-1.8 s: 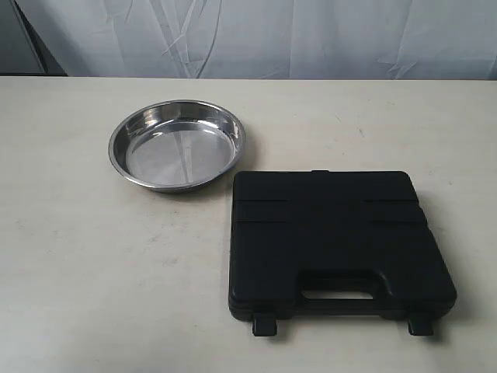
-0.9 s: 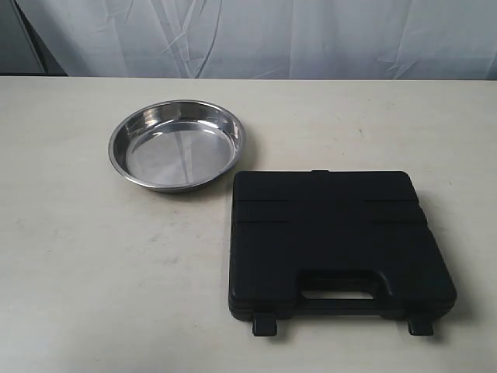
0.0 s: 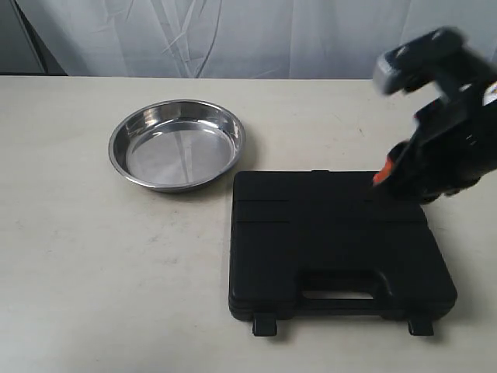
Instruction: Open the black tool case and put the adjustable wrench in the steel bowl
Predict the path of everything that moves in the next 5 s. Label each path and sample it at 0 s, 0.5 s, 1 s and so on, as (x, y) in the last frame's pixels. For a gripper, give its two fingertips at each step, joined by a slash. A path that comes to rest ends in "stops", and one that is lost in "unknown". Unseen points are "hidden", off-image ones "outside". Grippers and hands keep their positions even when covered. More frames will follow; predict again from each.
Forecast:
black tool case: (340, 246) (340, 246) (340, 246) (340, 246) (342, 246) (347, 250) (355, 224) (360, 203) (356, 214) (353, 225) (353, 225)
adjustable wrench with black handle: hidden hidden hidden hidden hidden (349, 250) (358, 251) (363, 251) stops
robot's right gripper: (375, 184)/(392, 172) (332, 306)/(345, 278) (326, 320)/(337, 291) (328, 323)/(337, 299) (326, 303)/(336, 279) (339, 223)/(350, 202) (372, 113)/(378, 101) (384, 65)/(385, 64) (394, 84)/(406, 75) (310, 204)/(310, 204) (444, 232)/(444, 232)

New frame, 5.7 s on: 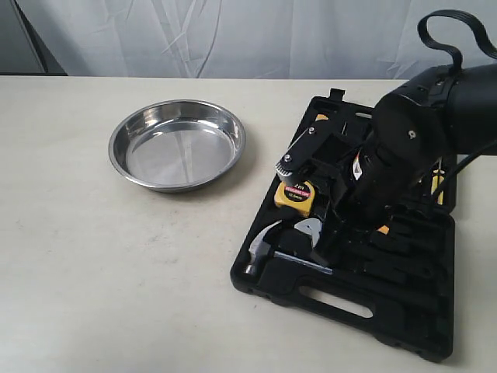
adjustable wrench with black handle: (363, 251) (361, 248) (359, 244) (357, 241) (352, 238) (346, 216) (203, 111) (181, 130) (179, 144) (184, 156) (184, 156)
robot's right gripper: (339, 229)/(339, 229) (347, 255)/(349, 252) (343, 257)/(361, 228) (345, 252)/(352, 237) (334, 243)/(343, 229) (328, 218)/(336, 204) (190, 106)/(201, 96) (166, 131)/(176, 121) (170, 145)/(179, 136) (164, 145)/(181, 131) (157, 117)/(157, 117)

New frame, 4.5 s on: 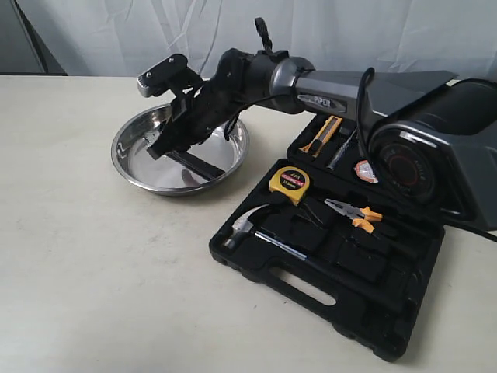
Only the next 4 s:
robot's right gripper: (164, 145)/(181, 131) (157, 117)/(157, 117) (111, 60)/(111, 60) (253, 117)/(253, 117) (338, 132)/(338, 132) (369, 121)/(369, 121) outside outside outside

